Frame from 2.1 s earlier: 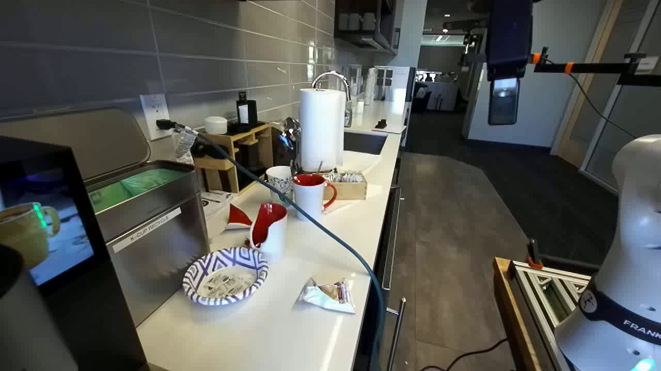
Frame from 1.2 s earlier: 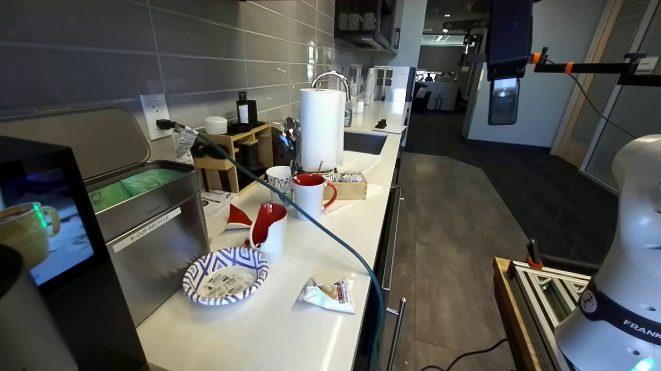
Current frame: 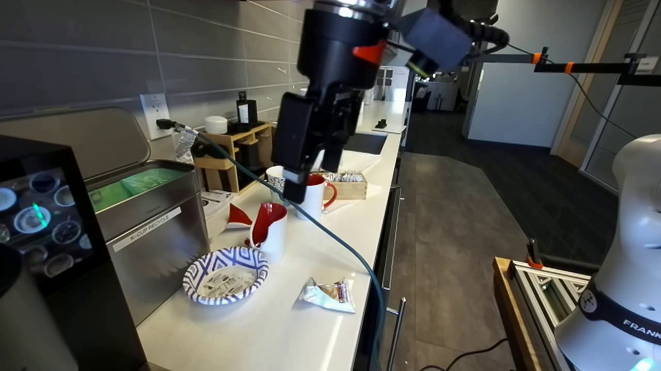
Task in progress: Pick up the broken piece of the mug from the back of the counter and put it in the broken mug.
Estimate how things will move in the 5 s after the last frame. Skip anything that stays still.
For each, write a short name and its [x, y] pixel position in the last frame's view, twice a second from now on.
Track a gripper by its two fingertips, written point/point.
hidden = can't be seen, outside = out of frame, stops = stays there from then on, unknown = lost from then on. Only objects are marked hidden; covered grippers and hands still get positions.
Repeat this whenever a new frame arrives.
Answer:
gripper: [330, 170]/[298, 198] [287, 153]/[251, 178] [290, 153]/[252, 176] [273, 171]/[242, 190] [250, 176]/[224, 194] [248, 168]/[224, 185] [250, 181]/[226, 200] [250, 187]/[226, 205] [252, 191]/[228, 208] [255, 189]/[230, 205] [257, 193]/[232, 210]

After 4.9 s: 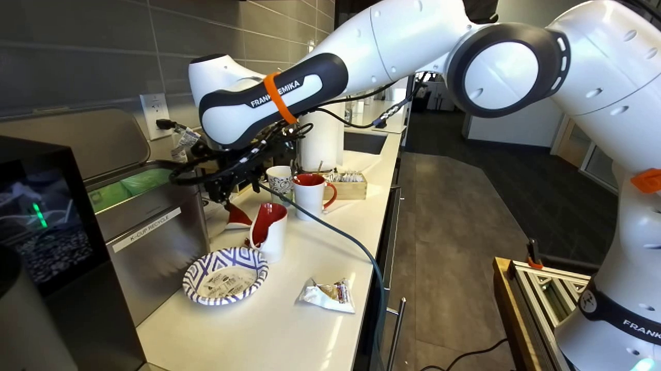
gripper: [257, 191]/[231, 208] [252, 192]/[225, 206] [245, 197]/[220, 209] [229, 191]/[215, 204] [237, 203]/[229, 221] [248, 201]/[232, 221] [252, 211]/[235, 226] [244, 215]/[239, 218] [240, 196]/[240, 196] [239, 193]/[229, 200] [248, 201]/[226, 219]

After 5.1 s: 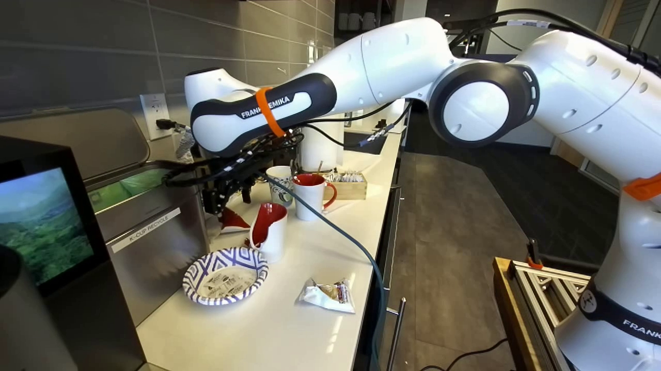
gripper: [248, 202]/[226, 221] [247, 202]/[224, 220] [246, 209]/[222, 226] [244, 214]/[220, 230] [241, 217]/[226, 226] [237, 210]/[233, 212] [249, 210]/[241, 215] [256, 191]/[230, 204] [268, 193]/[237, 206] [263, 202]/[228, 212] [257, 200]/[223, 207]

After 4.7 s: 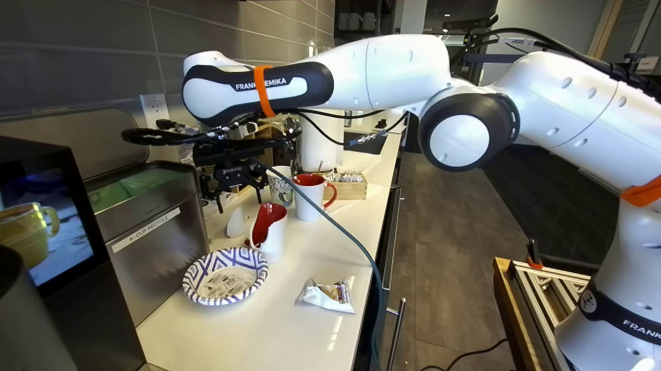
red and white mug shard: [237, 222] [237, 222] [237, 222] [241, 221] [244, 215] [242, 206] [230, 196] [236, 185] [245, 180] [239, 186] [232, 191]
gripper: [260, 202]/[226, 211] [259, 201]/[225, 208] [266, 208]/[237, 216] [258, 218]/[248, 220] [257, 215]/[253, 216] [253, 204]/[249, 205] [240, 195]/[236, 196] [253, 184]/[249, 184] [267, 175]/[264, 175] [262, 177]/[260, 177] [244, 190]/[241, 191]

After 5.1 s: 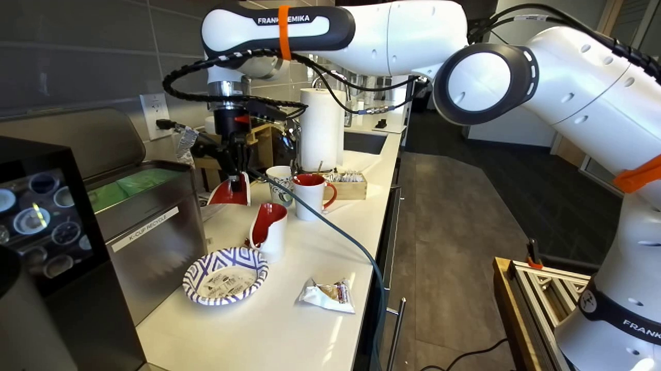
red and white mug shard: [230, 193] [242, 175] [254, 157] [252, 152] [268, 143] [316, 146] [365, 143] [344, 145] [328, 153] [303, 185] [278, 191]
gripper: [243, 191]/[240, 191] [250, 180]/[248, 181] [267, 152]/[265, 153] [265, 153]/[263, 153] [274, 141]/[271, 140] [326, 148]/[325, 146] [368, 145]/[369, 144] [351, 147]/[351, 146] [338, 152]/[336, 151] [314, 187]/[312, 189] [280, 188]/[277, 190]

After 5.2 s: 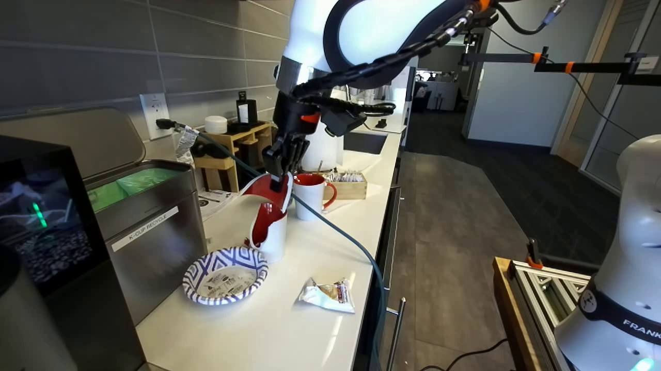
red and white mug shard: [268, 191] [259, 197] [244, 202] [238, 205] [239, 208] [241, 211] [247, 210] [254, 211] [261, 215] [266, 220] [270, 225]
gripper: [280, 189]/[277, 191] [271, 194]/[268, 196] [251, 199]/[248, 201] [250, 204]/[247, 206] [255, 206]/[252, 208] [249, 209]/[248, 211] [254, 206]/[252, 208] [261, 208]/[260, 210] [266, 212]/[266, 214] [270, 217]/[270, 219] [271, 214]/[273, 224]

